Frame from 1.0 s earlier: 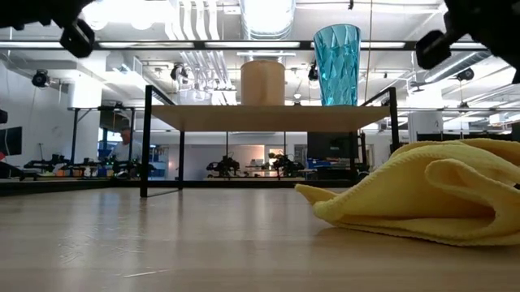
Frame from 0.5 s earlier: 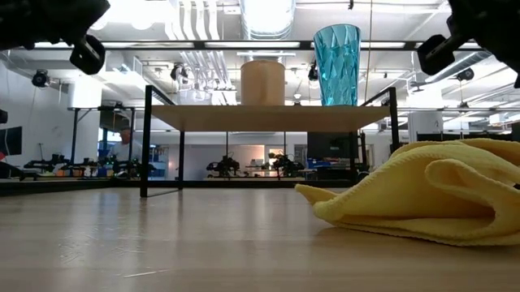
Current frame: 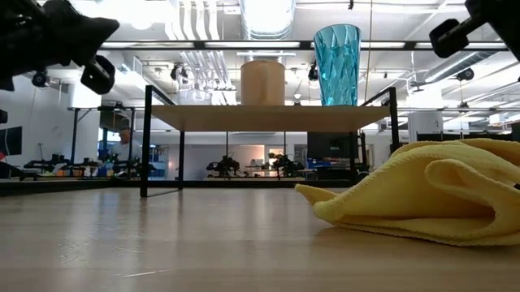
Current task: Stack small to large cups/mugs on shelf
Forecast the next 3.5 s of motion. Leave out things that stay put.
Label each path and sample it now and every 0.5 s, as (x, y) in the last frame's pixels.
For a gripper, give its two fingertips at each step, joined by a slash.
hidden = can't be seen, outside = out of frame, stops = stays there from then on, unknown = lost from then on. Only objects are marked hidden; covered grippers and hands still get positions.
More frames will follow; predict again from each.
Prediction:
robot's left gripper: (115, 24)/(115, 24) (126, 45)/(126, 45) stops

